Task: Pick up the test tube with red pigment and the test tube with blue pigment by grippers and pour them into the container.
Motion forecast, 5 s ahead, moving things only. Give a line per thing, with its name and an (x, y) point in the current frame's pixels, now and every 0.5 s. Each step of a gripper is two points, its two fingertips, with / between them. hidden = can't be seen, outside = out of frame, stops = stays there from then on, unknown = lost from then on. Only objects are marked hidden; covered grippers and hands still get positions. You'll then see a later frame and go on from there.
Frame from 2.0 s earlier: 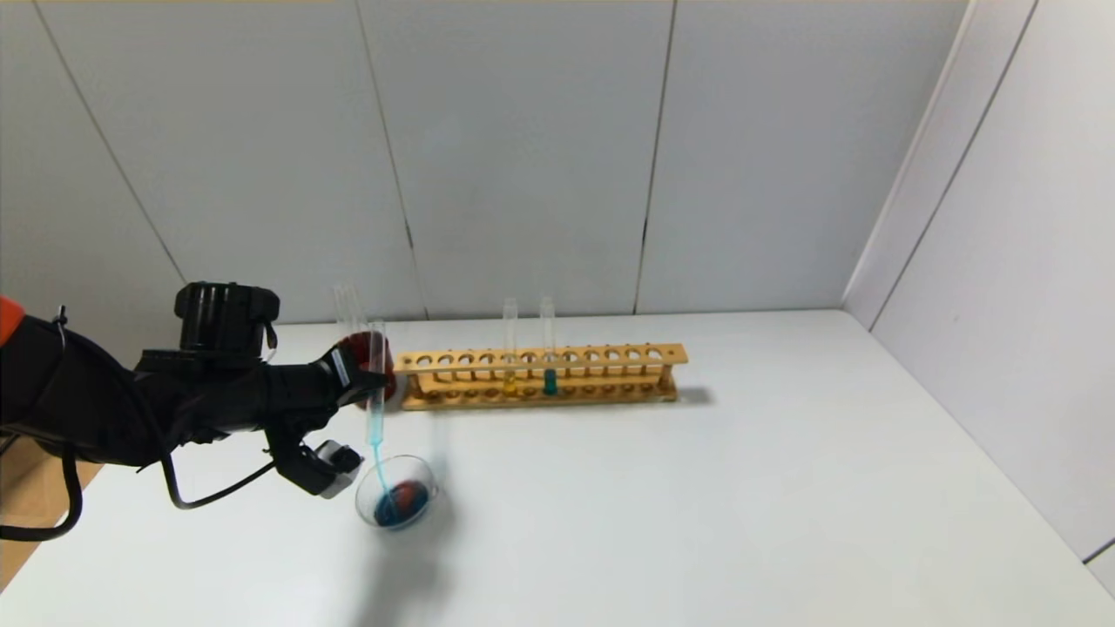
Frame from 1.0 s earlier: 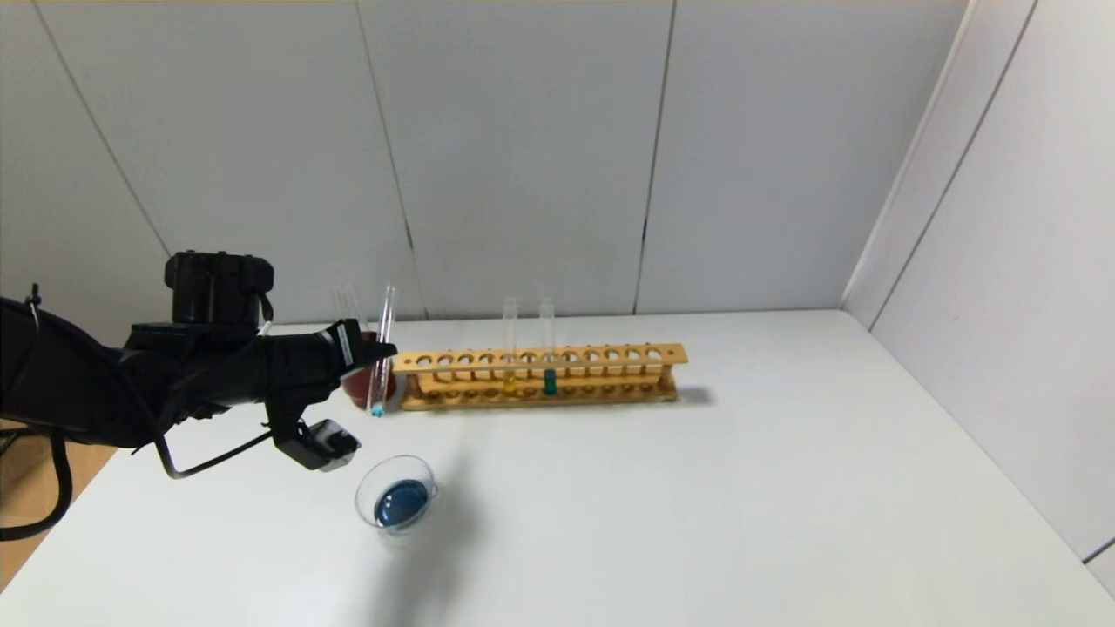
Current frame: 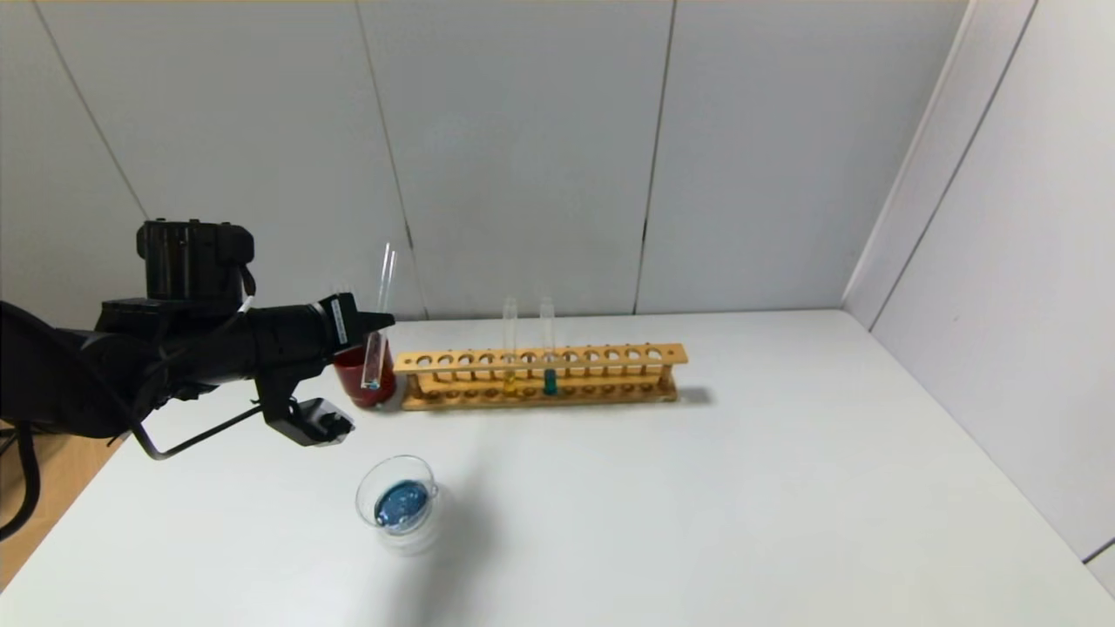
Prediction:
glass test tube with blue pigment: (380, 317) (385, 304) (384, 300) (359, 328) (337, 329) (283, 299) (295, 280) (323, 281) (348, 296) (363, 312) (366, 324)
robot's left gripper: (389, 324)/(380, 328) (394, 312)/(386, 316) (392, 310)/(384, 313) (363, 337)/(355, 343) (335, 315)/(332, 327) (275, 282)/(280, 295) (312, 270)/(321, 276) (328, 272)/(336, 276) (356, 286)/(363, 290) (365, 298)/(372, 302) (368, 311)/(375, 314)

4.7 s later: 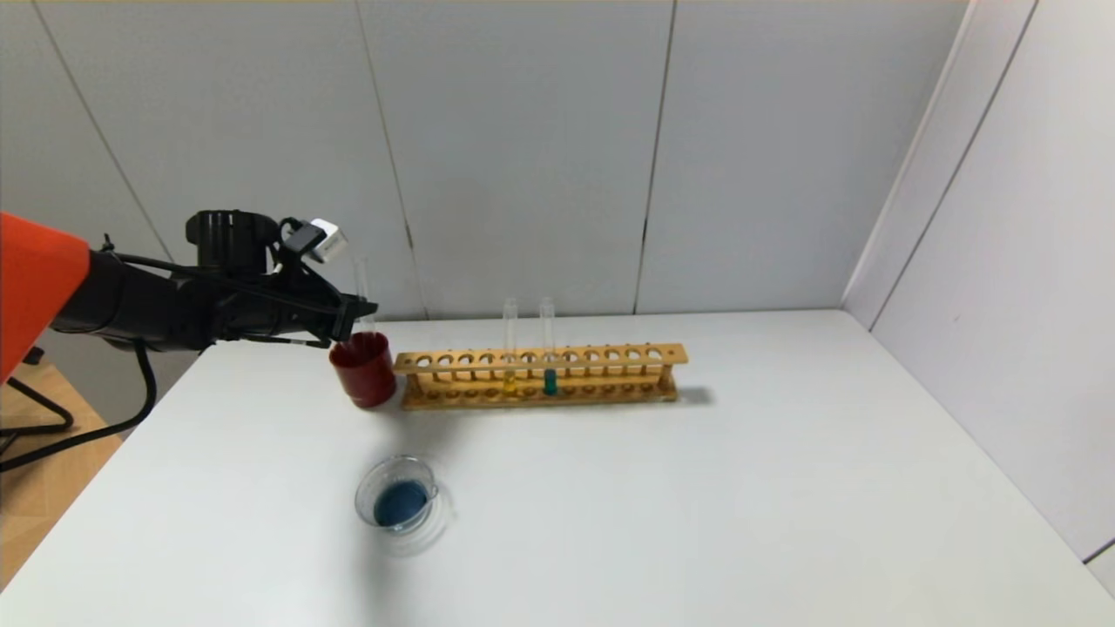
robot's left gripper: (367, 306)/(374, 310) (367, 311)/(377, 316) (353, 294)/(393, 315) (324, 233)/(380, 262) (124, 168)/(233, 211) outside outside outside outside outside outside

